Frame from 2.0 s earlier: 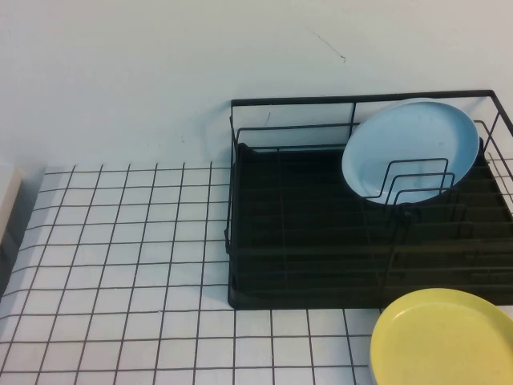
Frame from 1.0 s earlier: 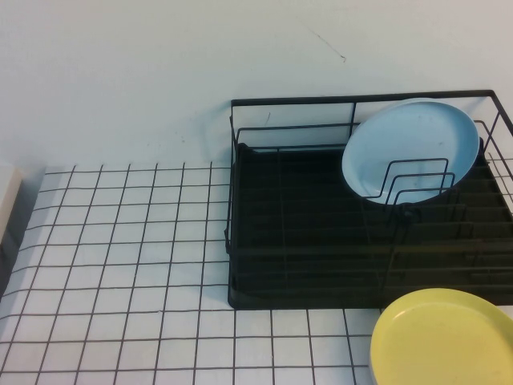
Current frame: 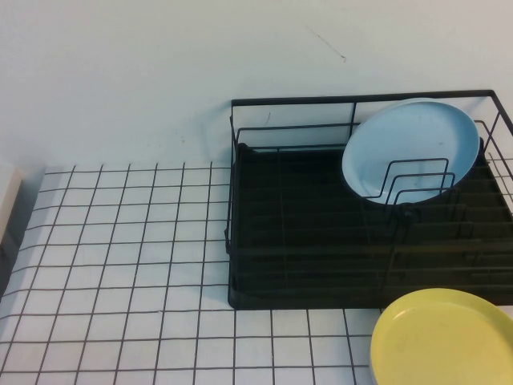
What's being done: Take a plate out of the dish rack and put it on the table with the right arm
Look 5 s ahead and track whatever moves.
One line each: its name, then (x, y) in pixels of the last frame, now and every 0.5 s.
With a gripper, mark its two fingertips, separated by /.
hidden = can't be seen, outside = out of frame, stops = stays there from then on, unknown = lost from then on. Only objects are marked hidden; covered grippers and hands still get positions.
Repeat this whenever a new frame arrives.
light blue plate: (410, 151) (410, 151) (410, 151) (410, 151) (410, 151) (410, 151) (410, 151) (418, 189) (433, 252) (448, 315) (457, 340)
robot gripper: outside outside outside outside outside (457, 143)/(491, 169) (441, 126)/(468, 158) outside outside outside outside

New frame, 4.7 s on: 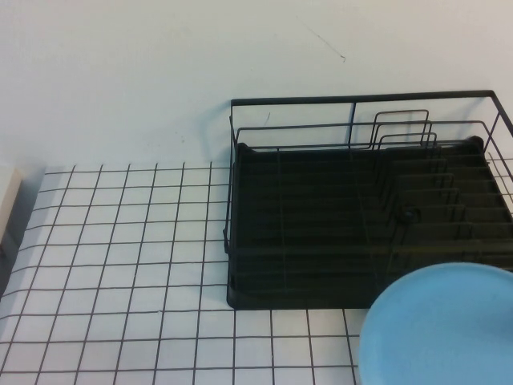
light blue plate: (454, 340) (459, 339) (462, 339) (457, 344) (453, 348) (449, 352) stops

